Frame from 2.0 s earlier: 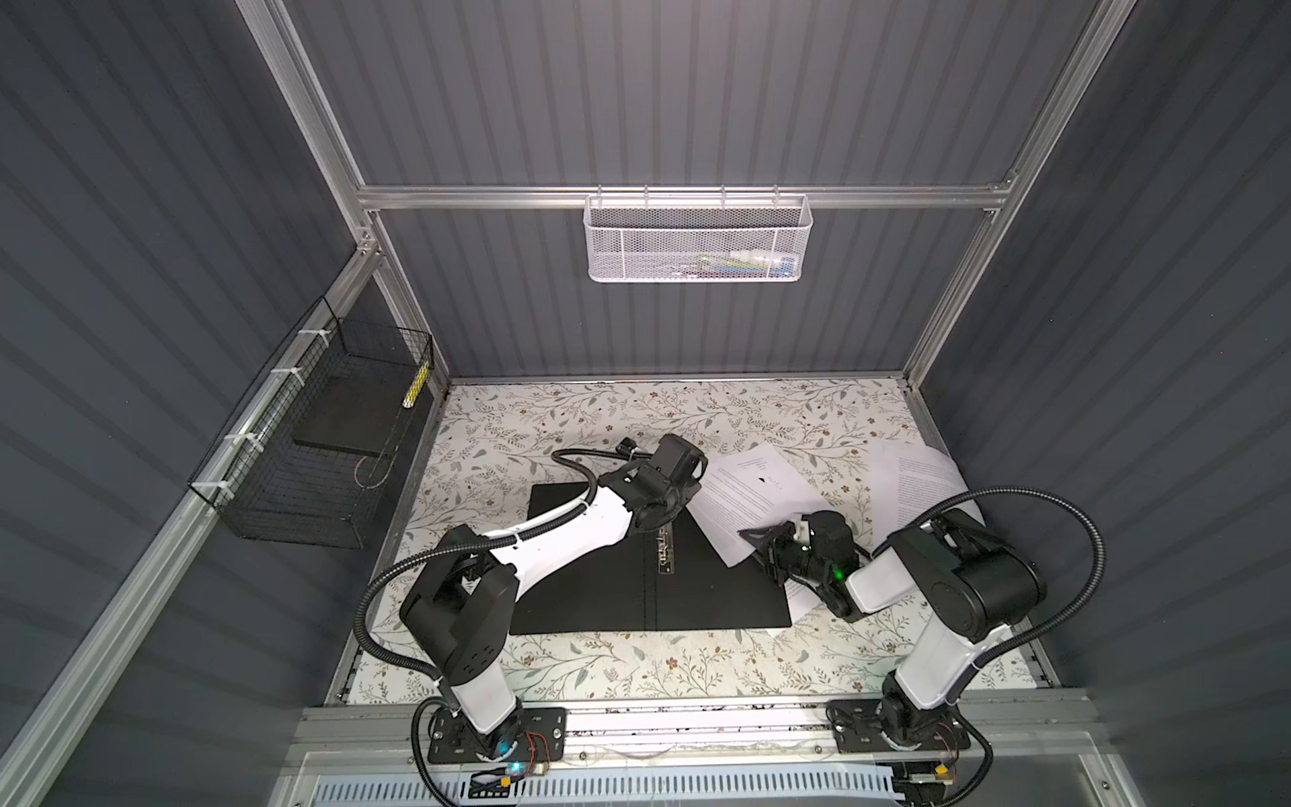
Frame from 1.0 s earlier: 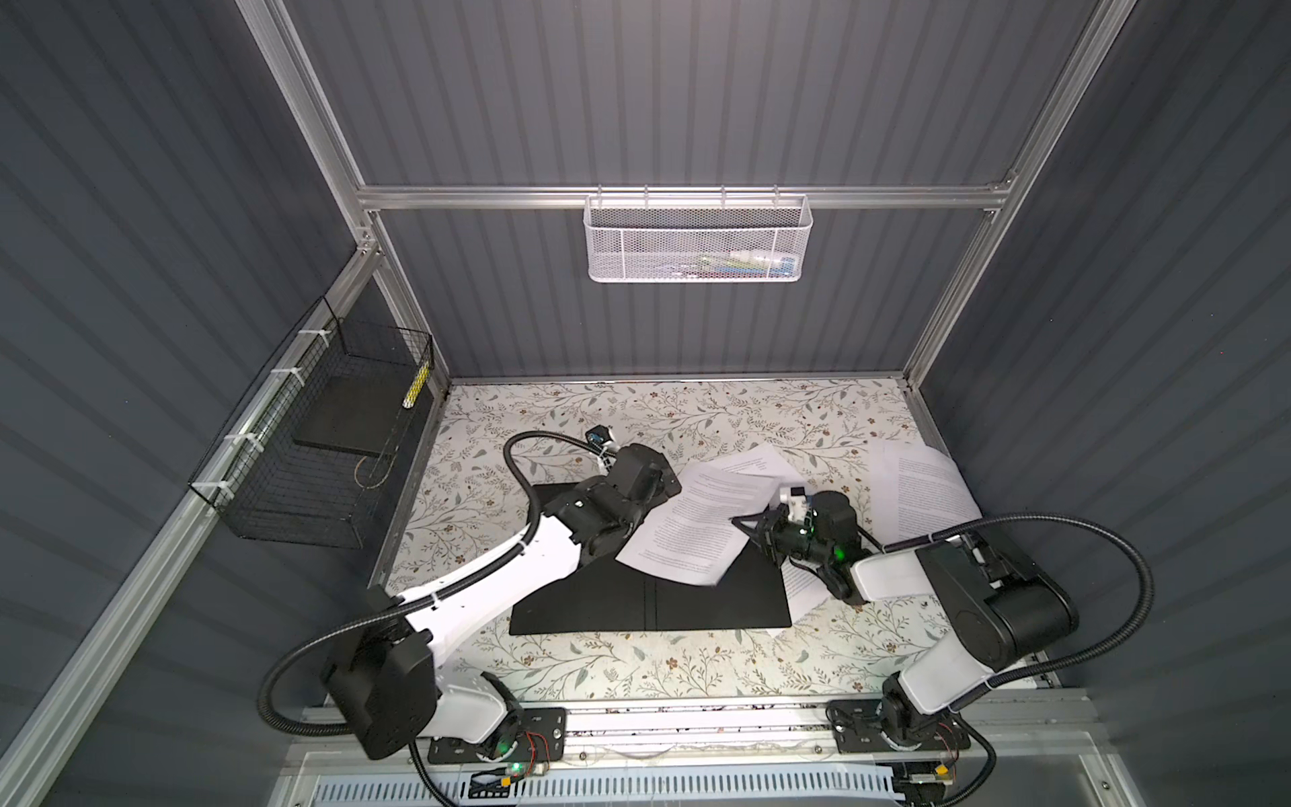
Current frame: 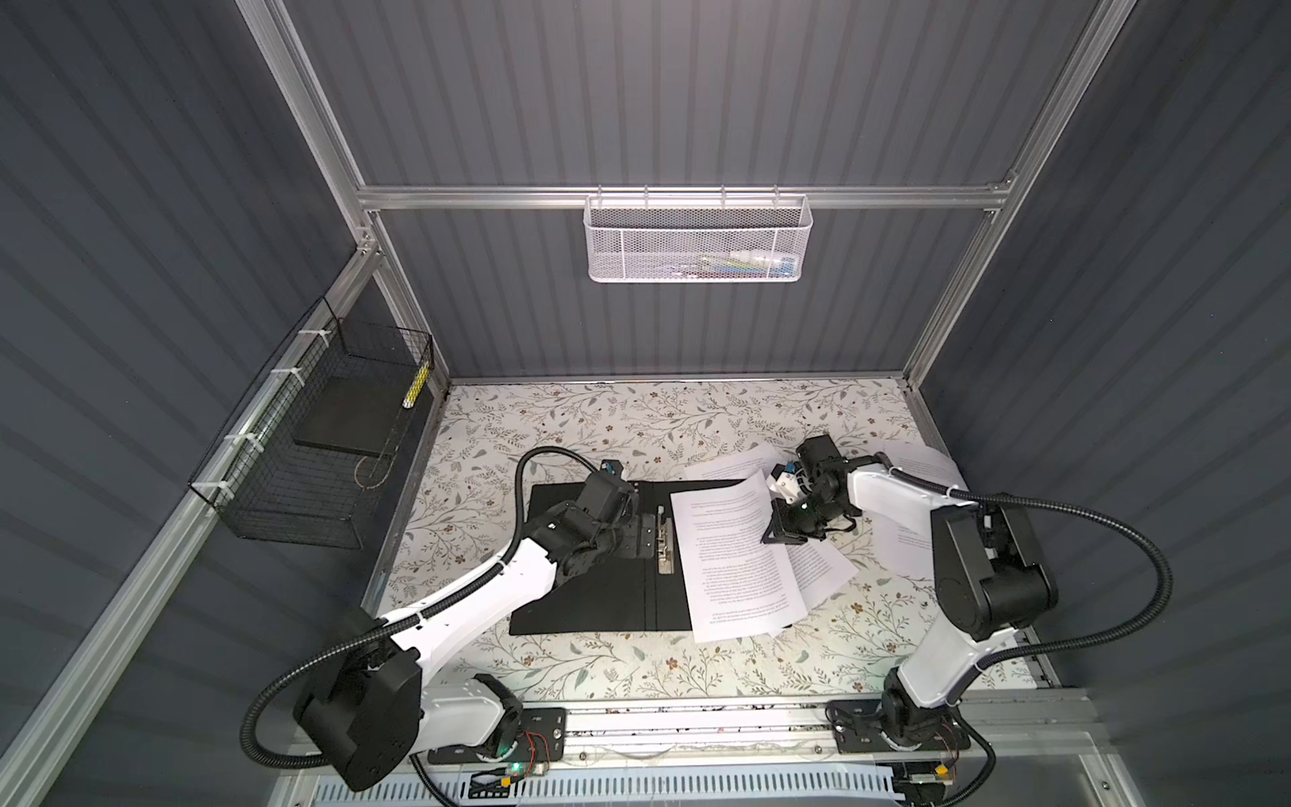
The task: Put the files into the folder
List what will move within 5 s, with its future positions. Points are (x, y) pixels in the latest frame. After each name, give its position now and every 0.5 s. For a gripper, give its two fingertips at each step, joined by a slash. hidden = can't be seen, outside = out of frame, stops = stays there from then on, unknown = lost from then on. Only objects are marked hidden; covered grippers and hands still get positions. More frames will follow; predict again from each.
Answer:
robot's right gripper: (765, 537)/(765, 537) (758, 535)/(758, 535) (750, 535)/(750, 535) (750, 527)/(750, 527) (748, 530)/(748, 530) (747, 528)/(747, 528) (746, 529)/(746, 529) (743, 529)/(751, 531) (742, 525)/(763, 531) (746, 518)/(773, 524) (796, 507)/(829, 524)

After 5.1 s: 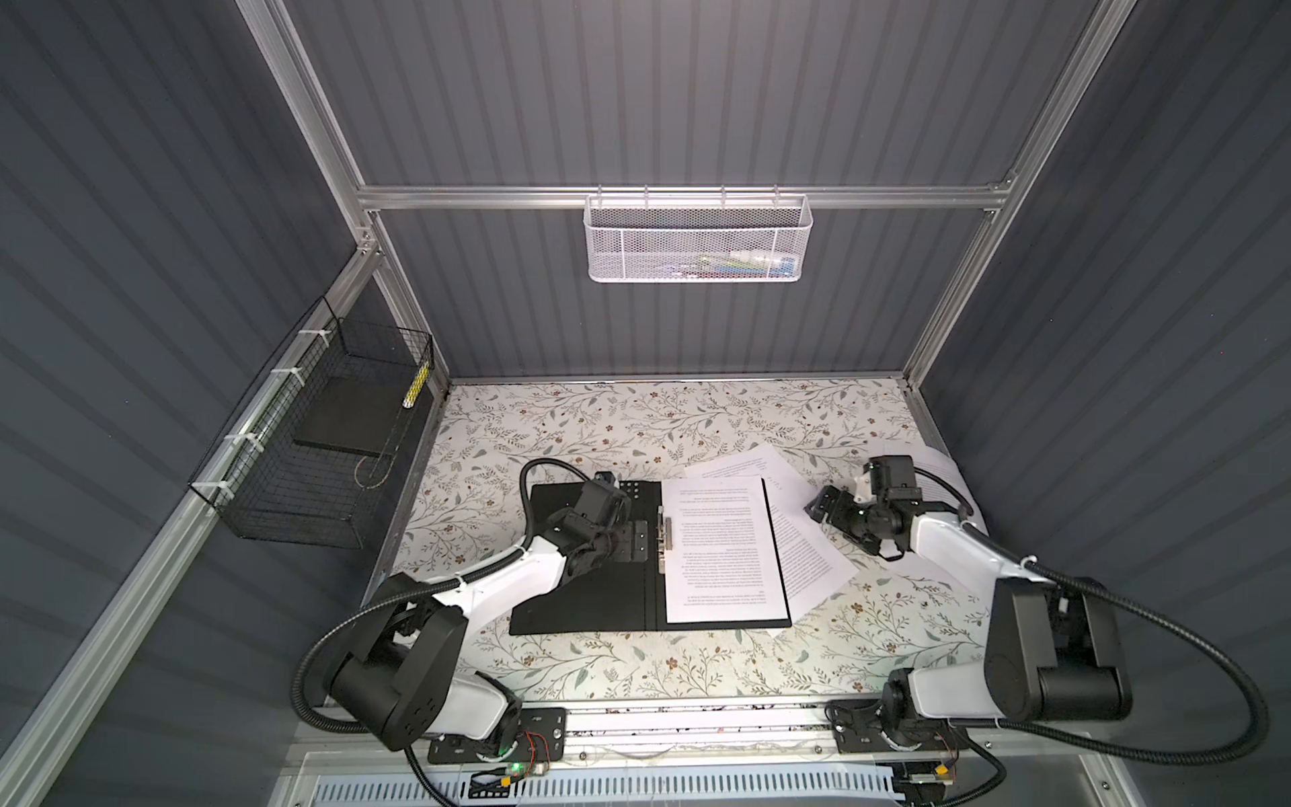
white printed paper sheet: (779, 553) (779, 553) (778, 553) (776, 553) (775, 553) (774, 553) (773, 553) (773, 553) (773, 552) (782, 537) (800, 495)
robot's left gripper: (598, 536)/(645, 537) (698, 514)/(743, 526) (718, 536)/(760, 546) (721, 537)/(763, 547) (722, 537)/(764, 546) (723, 537)/(764, 546) (723, 536)/(764, 545) (722, 539)/(764, 546) (733, 529)/(775, 536) (662, 493)/(707, 495) (596, 529)/(642, 523)
robot's right gripper: (810, 507)/(845, 528) (835, 528)/(861, 560) (826, 519)/(848, 550) (822, 520)/(841, 549) (826, 530)/(846, 562) (826, 536)/(841, 557) (840, 541)/(840, 541) (839, 541)/(839, 541) (838, 539)/(839, 539) (846, 516)/(846, 516) (833, 456)/(833, 456)

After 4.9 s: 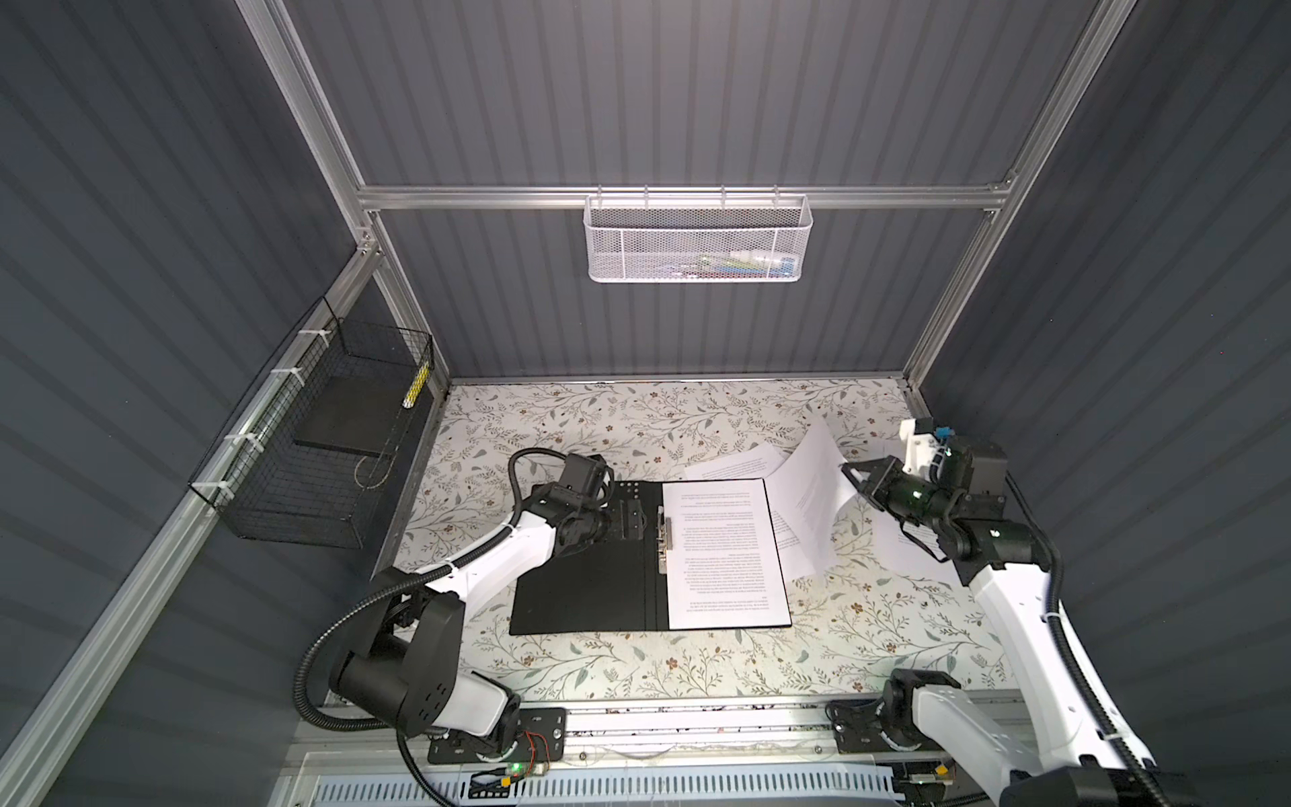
white printed paper sheet: (805, 500) (780, 472) (735, 437) (735, 478) (743, 535) (729, 547) stops
robot's right gripper: (843, 468)/(843, 468) (783, 426)/(783, 426) (765, 397)/(765, 397) (810, 500)/(810, 501) (800, 535)/(800, 535) (788, 550)/(788, 550) (772, 552)/(779, 560) (761, 550)/(790, 570) (761, 536)/(794, 550) (769, 565)/(790, 574) (775, 574)/(786, 579)

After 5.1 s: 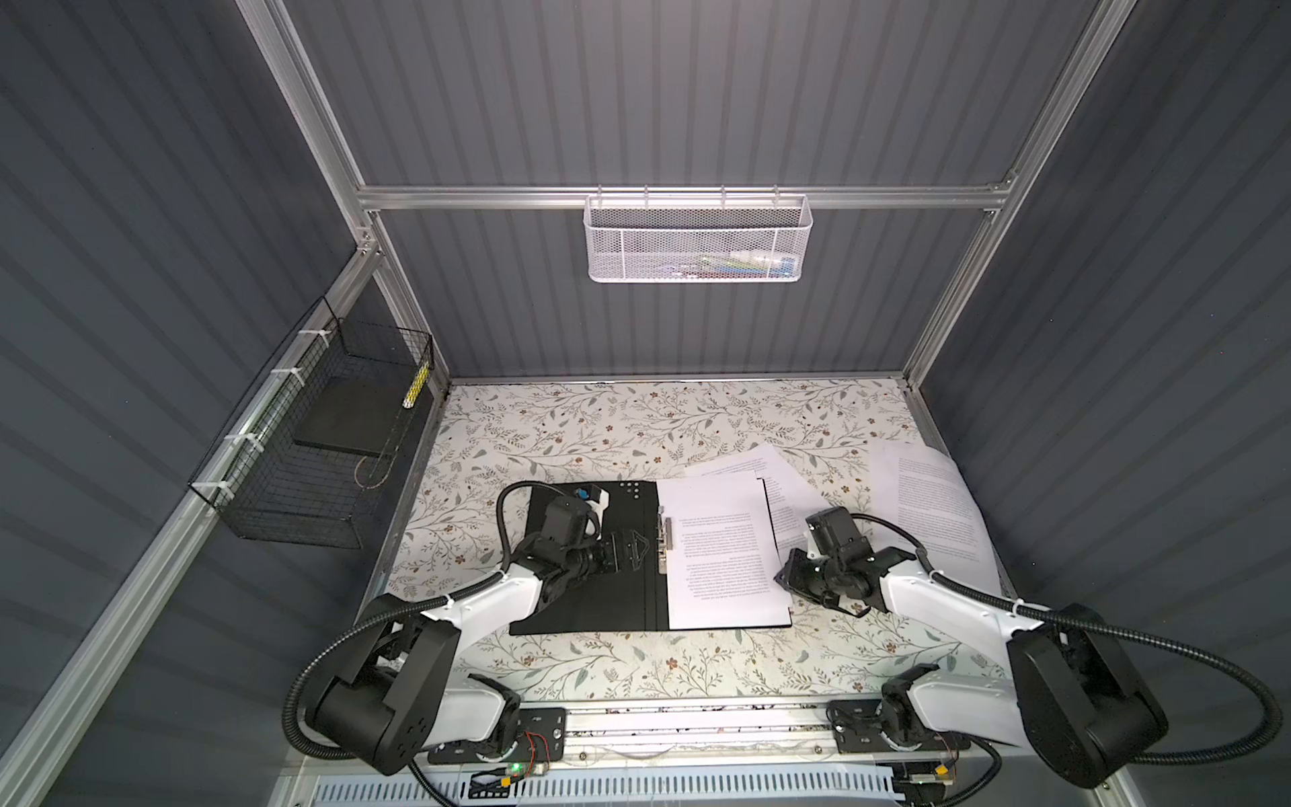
robot's left gripper: (606, 547)/(646, 544) (606, 548)/(646, 545) (605, 550)/(646, 546) (605, 549)/(646, 546) (606, 548)/(647, 545) (606, 547)/(647, 544) (607, 547)/(648, 543) (636, 499)/(677, 498) (684, 464)/(724, 462) (702, 466)/(739, 463) (704, 468)/(740, 465)
robot's right gripper: (777, 575)/(786, 579) (782, 579)/(782, 579) (785, 584)/(785, 584) (782, 587)/(782, 587) (783, 590)/(783, 590) (781, 590)/(781, 590) (768, 579)/(791, 591) (783, 523)/(822, 540) (803, 481)/(835, 504) (810, 509)/(843, 537) (812, 515)/(845, 545)

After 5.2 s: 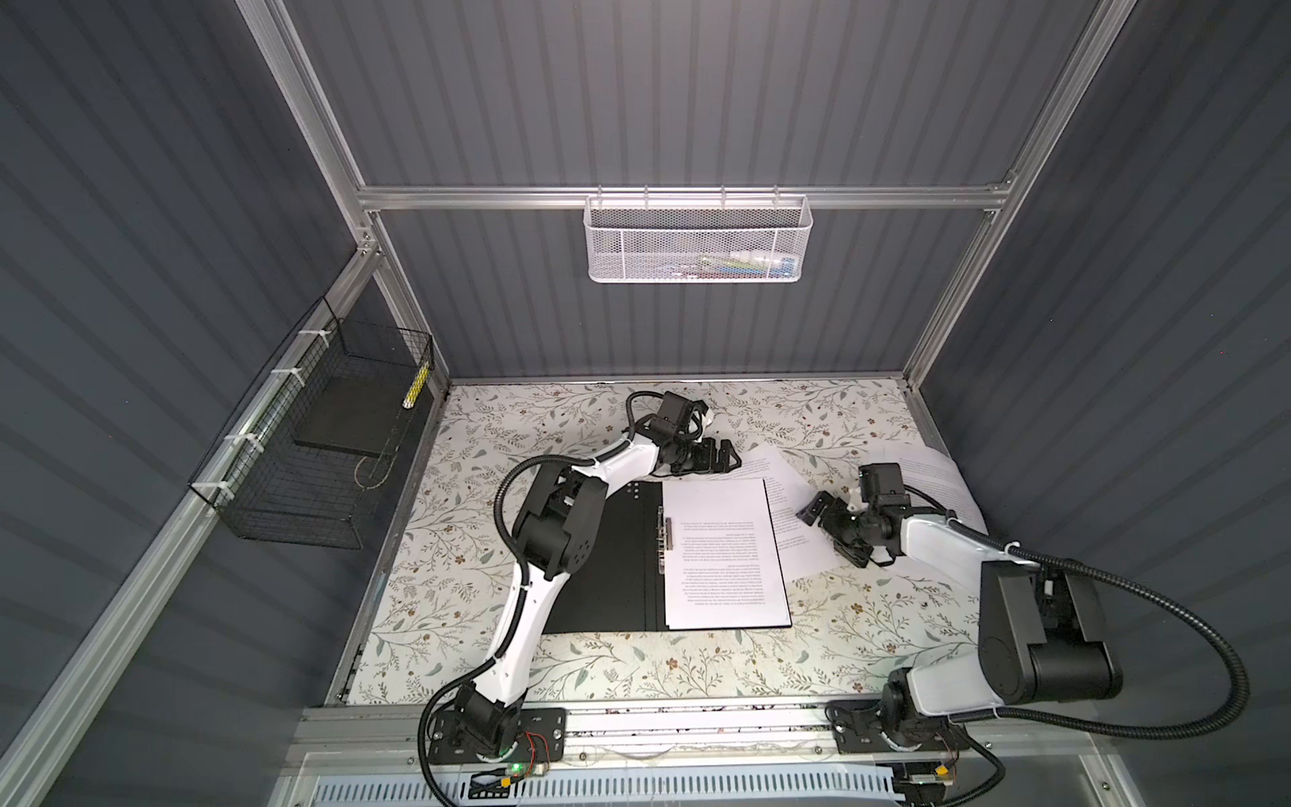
white printed paper sheet: (758, 514) (758, 513) (758, 512) (760, 511) (770, 500) (789, 480) (782, 471) (743, 491) (735, 548) (724, 545) (722, 547)
robot's left gripper: (705, 466)/(740, 464) (706, 466)/(741, 464) (706, 466)/(740, 463) (705, 466)/(739, 463) (691, 418)/(719, 410) (675, 429)/(705, 428) (641, 468)/(677, 471) (621, 496)/(661, 499) (616, 515)/(656, 516) (613, 530)/(653, 530) (614, 530)/(653, 530)
robot's right gripper: (801, 513)/(835, 541) (782, 504)/(811, 532) (771, 477)/(798, 494) (782, 489)/(790, 493) (811, 461)/(811, 461) (821, 449)/(821, 449) (780, 442)/(780, 442) (783, 468)/(783, 468) (764, 525)/(764, 525) (754, 521)/(754, 521) (751, 524)/(751, 524)

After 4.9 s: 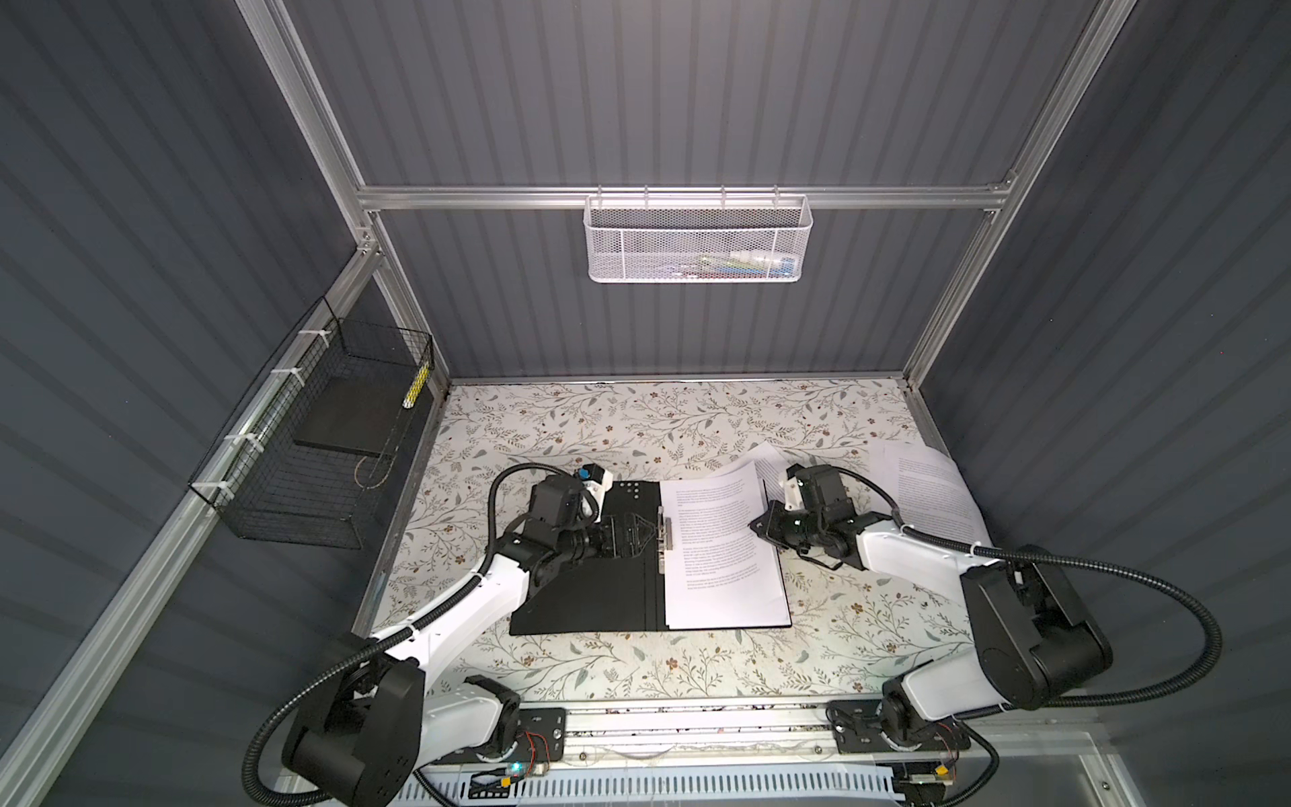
robot's left gripper: (613, 530)/(653, 530) (615, 531)/(654, 530) (615, 531)/(654, 530) (615, 531)/(654, 530) (615, 531)/(654, 530) (615, 531)/(655, 530) (634, 515)/(673, 513) (692, 475)/(731, 473) (709, 465)/(746, 463) stops
robot's right gripper: (752, 523)/(752, 523) (749, 527)/(749, 527) (748, 530)/(748, 530) (741, 529)/(754, 535) (737, 536)/(763, 548) (752, 513)/(792, 524) (805, 485)/(842, 506) (799, 483)/(832, 505) (791, 471)/(821, 499) (784, 467)/(809, 497) (774, 489)/(793, 516)

